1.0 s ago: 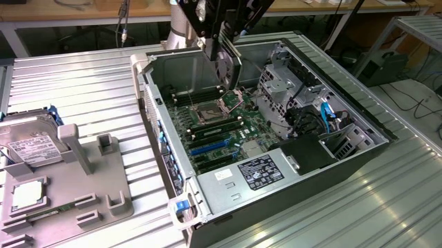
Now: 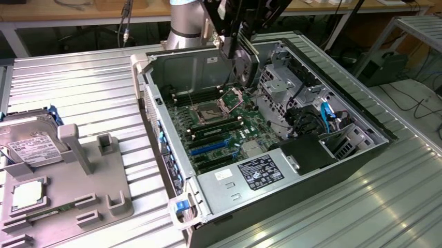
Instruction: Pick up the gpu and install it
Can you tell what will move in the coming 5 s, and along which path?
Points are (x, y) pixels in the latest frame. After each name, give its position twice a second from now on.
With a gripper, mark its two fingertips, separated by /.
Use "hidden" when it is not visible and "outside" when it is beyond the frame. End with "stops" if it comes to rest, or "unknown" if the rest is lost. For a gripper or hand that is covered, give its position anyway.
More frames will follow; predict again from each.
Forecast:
graphics card with black fan: (239, 56) (245, 55) (253, 53) (258, 52) stops
gripper: (239, 53)/(229, 55) (247, 52)/(237, 54) (256, 51)/(246, 53) (262, 50)/(253, 52) stops

